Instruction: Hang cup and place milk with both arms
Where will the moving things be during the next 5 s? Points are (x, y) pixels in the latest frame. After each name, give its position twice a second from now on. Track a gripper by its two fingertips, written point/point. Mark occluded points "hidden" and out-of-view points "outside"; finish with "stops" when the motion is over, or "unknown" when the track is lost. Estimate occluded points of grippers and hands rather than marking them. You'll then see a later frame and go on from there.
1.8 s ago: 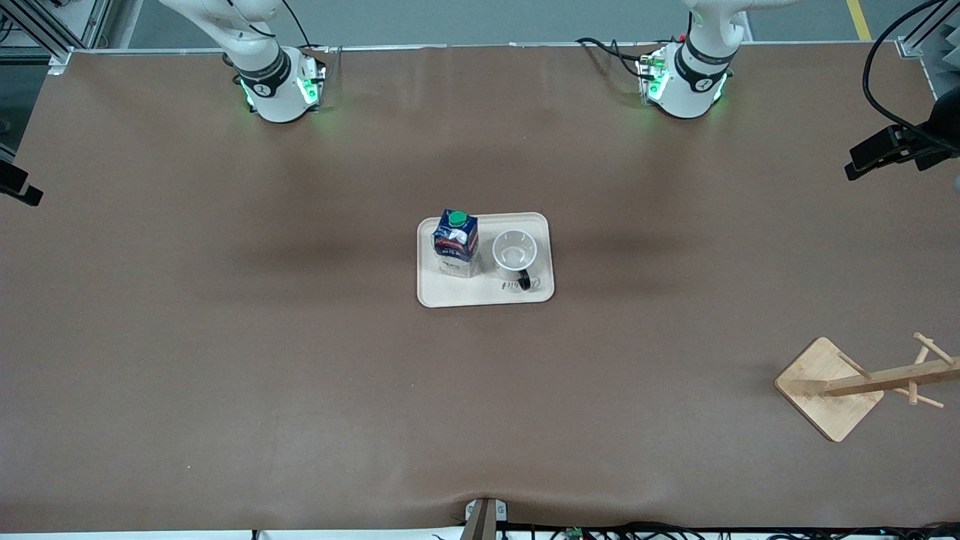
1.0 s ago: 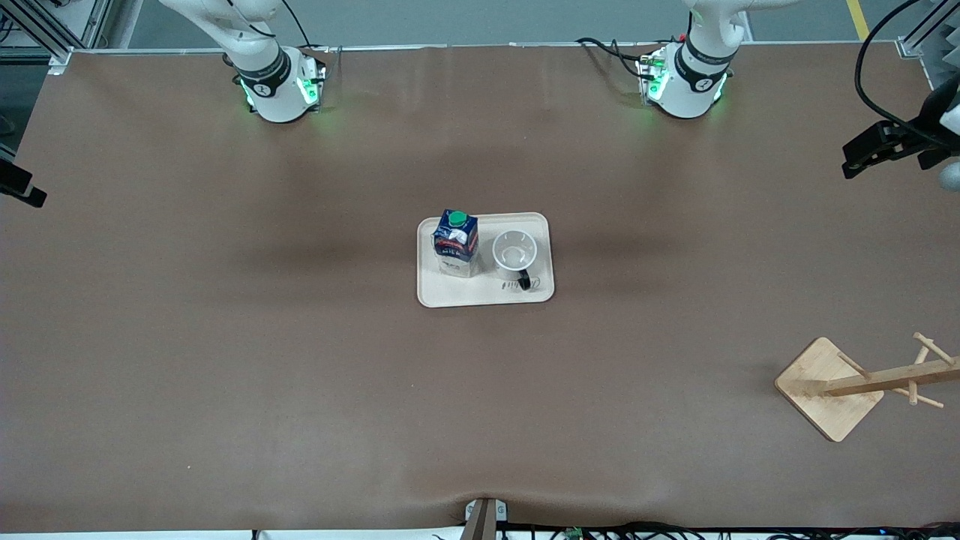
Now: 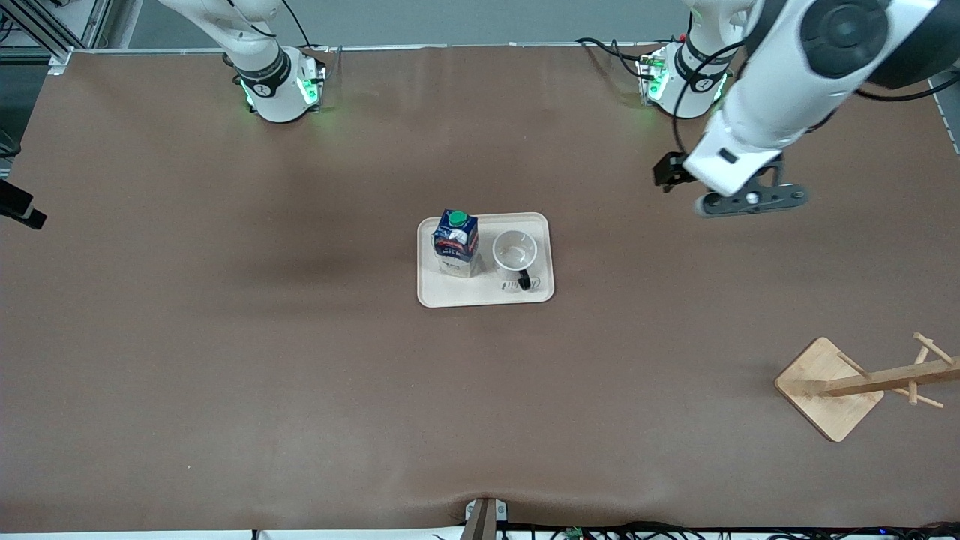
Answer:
white smiley mug: (514, 256) (514, 256) (514, 256) (514, 256) (510, 260) (518, 275) (545, 297) (602, 318) (662, 330) (694, 336) (714, 335)
robot's left gripper: (666, 187)/(722, 182) (601, 221)/(649, 220) (536, 234)/(575, 228) (518, 250)/(550, 242) (519, 250)/(532, 247) (532, 271)/(534, 271) (555, 282)/(558, 281) (636, 313)/(639, 312) (698, 323)/(701, 322) (719, 326)/(722, 325) (740, 326)/(744, 325)
robot's right gripper: outside/(41, 224) outside/(57, 233) (9, 220)/(69, 225) (31, 227)/(89, 230) (53, 229)/(108, 232) (93, 223)/(144, 224) (188, 209)/(240, 221) (333, 222)/(382, 230) (411, 229)/(456, 239) (419, 223)/(462, 234) (435, 217)/(472, 231)

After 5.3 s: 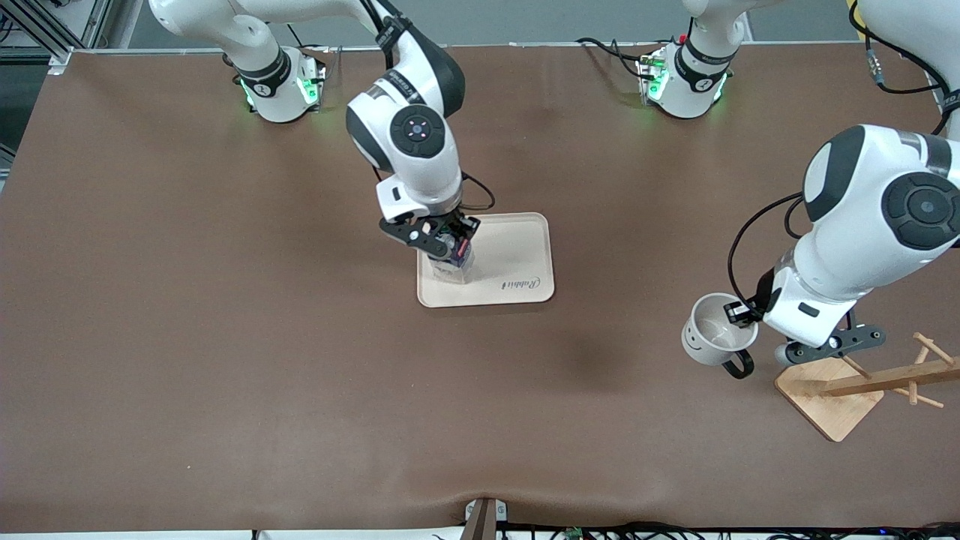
blue and white milk carton: (451, 251) (325, 254) (211, 253) (194, 258) (204, 249) (208, 245) stops
white smiley mug: (718, 332) (739, 319) (774, 317) (815, 316) (863, 315) (873, 308) (880, 301) (892, 299) (899, 299) (903, 312) (903, 333)
robot's left gripper: (741, 321)/(744, 320) (761, 310)/(764, 309) (792, 311)/(796, 311) (844, 313)/(848, 313) (891, 313)/(895, 313) (896, 307)/(899, 307) (904, 299)/(907, 299) (917, 296)/(920, 296) (924, 295)/(927, 295) (922, 309)/(925, 309) (917, 324)/(928, 325)
robot's right gripper: (435, 227)/(458, 238) (308, 222)/(332, 234) (128, 239)/(151, 247) (165, 240)/(185, 245) (169, 233)/(192, 238) (144, 209)/(188, 217) (111, 212)/(160, 223) (64, 245)/(118, 257) (55, 223)/(110, 235) outside/(52, 213) (7, 162)/(70, 174)

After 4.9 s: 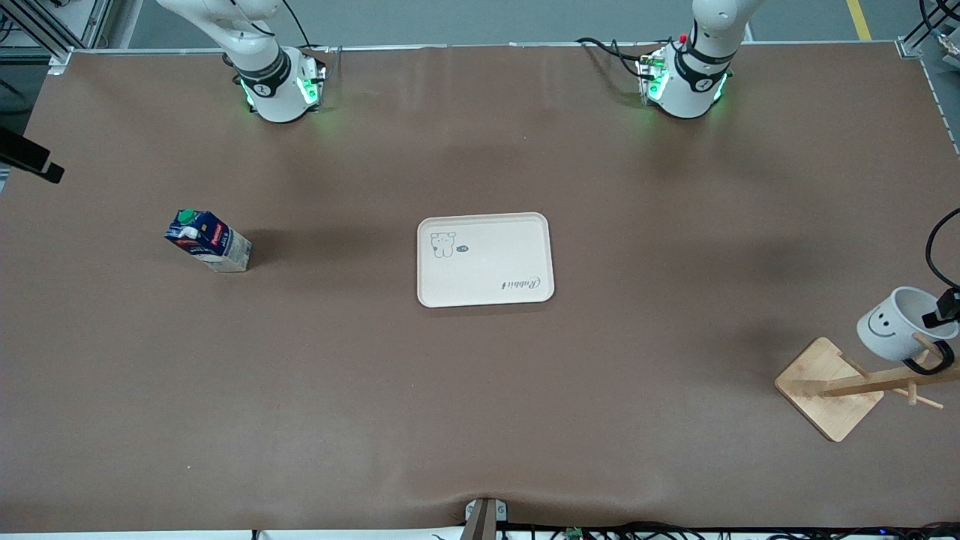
white smiley mug: (905, 327) (897, 355) (897, 353) (897, 357) (901, 341) (897, 352) stops
robot's left gripper: (926, 322)/(931, 323) (902, 329)/(940, 335) (896, 325)/(947, 324) (886, 303)/(937, 296) (862, 286)/(921, 282) (843, 259)/(909, 257) (819, 210)/(891, 208) (811, 170)/(880, 168) (811, 160)/(881, 158) (812, 161)/(880, 158) (831, 160)/(900, 154)
robot's right gripper: outside/(59, 176) (16, 144)/(79, 150) (6, 146)/(70, 152) outside/(50, 159) stops

